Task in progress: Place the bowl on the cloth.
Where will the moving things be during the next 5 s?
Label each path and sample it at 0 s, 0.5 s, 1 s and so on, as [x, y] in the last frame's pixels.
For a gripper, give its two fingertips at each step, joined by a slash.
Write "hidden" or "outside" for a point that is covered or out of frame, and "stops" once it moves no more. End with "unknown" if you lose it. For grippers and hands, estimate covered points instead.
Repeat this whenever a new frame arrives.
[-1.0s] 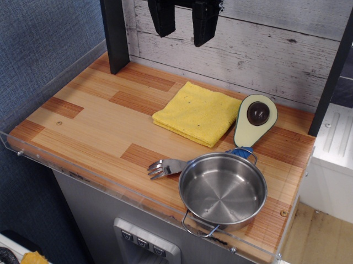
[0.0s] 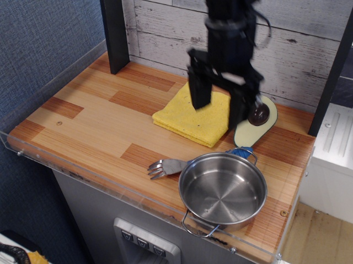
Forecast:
silver metal pot with two handles: [223, 193] [223, 193] [223, 193] [226, 194] [230, 196] [244, 170] [259, 127] [188, 97] [190, 101] [196, 100] [189, 103]
black robot gripper: [202, 106]/[235, 127] [199, 138]/[227, 165] [201, 149]/[227, 178] [199, 163]/[217, 181] [199, 172]/[206, 175] [211, 145]/[218, 148] [229, 99]/[234, 102] [159, 77]/[165, 80] [161, 84]/[167, 87] [167, 83]/[173, 86] [162, 86]/[167, 89]

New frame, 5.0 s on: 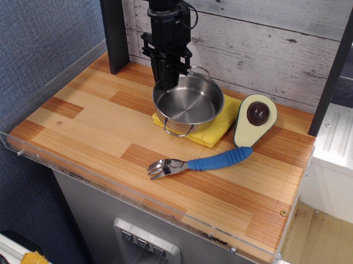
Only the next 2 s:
black robot gripper: [162, 86]/[167, 89] [165, 84]/[174, 89] [158, 69]/[181, 81] [159, 42]/[190, 57] [156, 37]/[191, 54]

